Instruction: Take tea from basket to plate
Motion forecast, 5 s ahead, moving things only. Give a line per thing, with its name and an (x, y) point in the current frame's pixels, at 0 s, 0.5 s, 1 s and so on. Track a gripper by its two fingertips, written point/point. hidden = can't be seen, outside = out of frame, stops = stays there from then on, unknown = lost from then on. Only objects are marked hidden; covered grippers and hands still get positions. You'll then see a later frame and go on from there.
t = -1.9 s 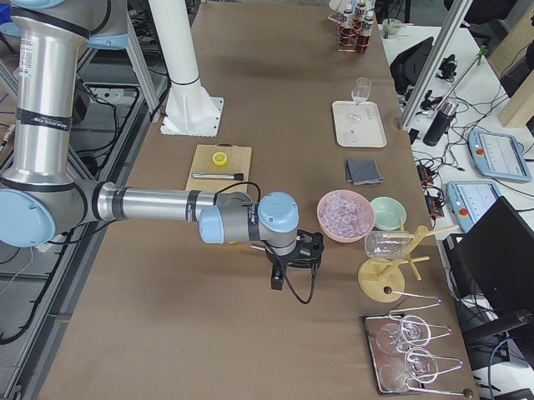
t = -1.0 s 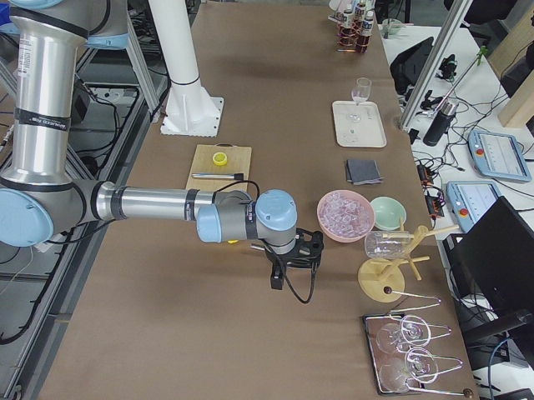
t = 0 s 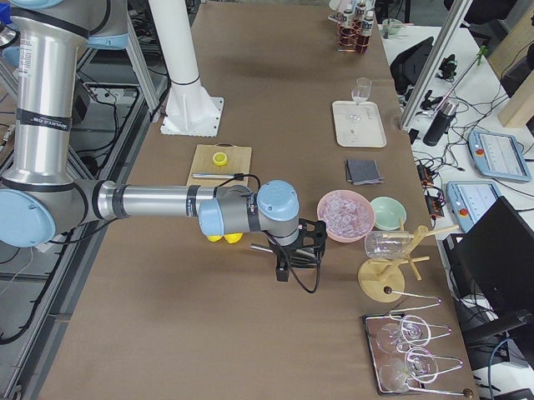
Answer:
copper wire basket: (352, 33) (352, 33) (352, 33) (352, 33) (352, 33) (352, 33) (352, 33) (352, 33) (349, 26) (328, 39) (303, 61)
white-capped tea bottle: (365, 33) (365, 33) (365, 33) (365, 33) (365, 33) (365, 33) (365, 33) (365, 33) (362, 26) (340, 40) (314, 62)
white-capped tea bottle: (345, 27) (345, 27) (345, 27) (345, 27) (345, 27) (345, 27) (345, 27) (345, 27) (343, 18) (322, 30) (298, 50)
white-capped tea bottle: (358, 22) (358, 22) (358, 22) (358, 22) (358, 22) (358, 22) (358, 22) (358, 22) (357, 14) (338, 27) (316, 47)
robot's left gripper: outside outside outside outside outside outside outside outside outside outside (321, 17)/(326, 15)
robot's right gripper: (288, 246)/(286, 275) (289, 246)/(287, 275) (291, 243)/(288, 272) (291, 240)/(289, 269) (302, 223)/(303, 252) (309, 192)/(321, 216) (321, 150)/(337, 169) (317, 126)/(336, 140) (310, 112)/(331, 121) (302, 95)/(325, 101) (299, 94)/(322, 98)

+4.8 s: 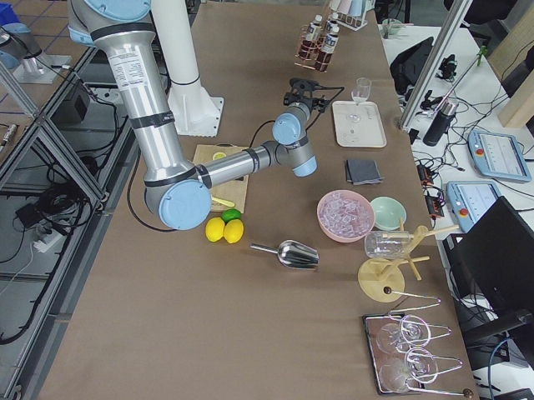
copper wire basket: (315, 48) (289, 75) (267, 99) (276, 102) (280, 103) stops
white-capped tea bottle: (326, 50) (301, 75) (279, 98) (287, 103) (291, 105) stops
white-capped tea bottle: (310, 38) (285, 64) (263, 87) (270, 94) (273, 98) stops
white-capped tea bottle: (326, 36) (304, 60) (284, 83) (290, 86) stops
robot's left gripper: (334, 3)/(338, 0) (305, 33)/(310, 31) (289, 51)/(294, 49) (289, 56)/(294, 54) (290, 62)/(295, 60) stops
robot's right gripper: (300, 93)/(323, 98) (297, 94)/(320, 99) (294, 93)/(317, 98) (292, 93)/(315, 97) (296, 93)/(318, 98) (292, 91)/(314, 95) (285, 91)/(306, 96) (284, 92)/(304, 98) (286, 90)/(305, 95) (286, 90)/(304, 95) (292, 91)/(299, 93)

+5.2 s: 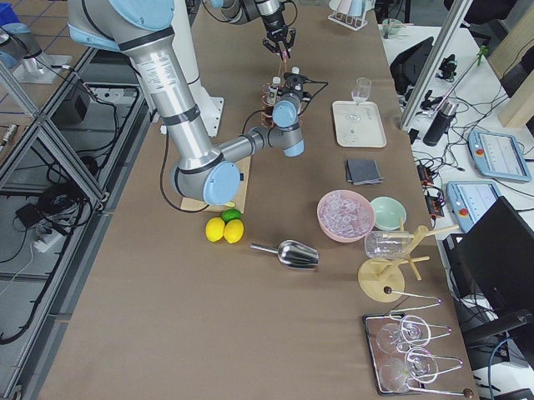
copper wire basket: (279, 104) (281, 102) (283, 100) (288, 93) (305, 69) (320, 51) (332, 44) (344, 37) (349, 34) stops
white-capped tea bottle: (291, 104) (308, 90) (326, 77) (343, 72) (363, 91) (372, 105) (365, 113) (358, 121) stops
white-capped tea bottle: (273, 99) (274, 95) (275, 92) (281, 83) (297, 59) (312, 42) (324, 36) (336, 30) (340, 28) stops
white-capped tea bottle: (292, 90) (293, 87) (294, 83) (300, 75) (315, 52) (329, 36) (340, 30) (351, 24) (355, 22) stops
robot's left gripper: (287, 61)/(292, 59) (286, 62)/(291, 60) (287, 59)/(292, 57) (293, 43)/(298, 41) (307, 21)/(312, 18) (337, 2)/outside outside outside outside outside outside
robot's right gripper: (294, 89)/(301, 91) (297, 74)/(305, 76) (315, 50)/(322, 53) (353, 45)/(361, 48) (387, 67)/(395, 71) (378, 85)/(385, 88) (369, 97)/(375, 101) (365, 99)/(370, 102) (363, 98)/(369, 102) (358, 94)/(373, 104) (363, 85)/(380, 95)

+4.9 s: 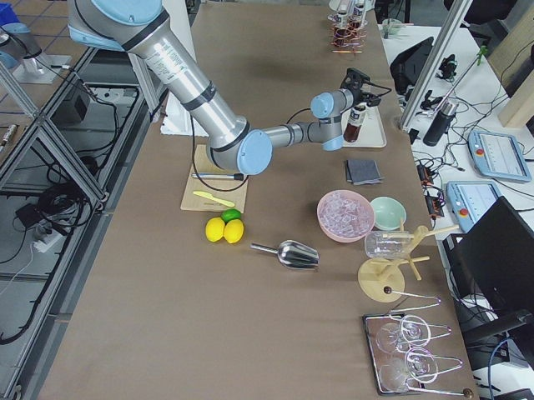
robot's right gripper: (363, 87)/(380, 97) (353, 89)/(372, 99) (344, 107)/(360, 120) (324, 131)/(334, 150) (316, 173)/(315, 196) (300, 216)/(295, 239) (279, 256)/(277, 284) (263, 273)/(260, 302) (265, 272)/(262, 302) stops

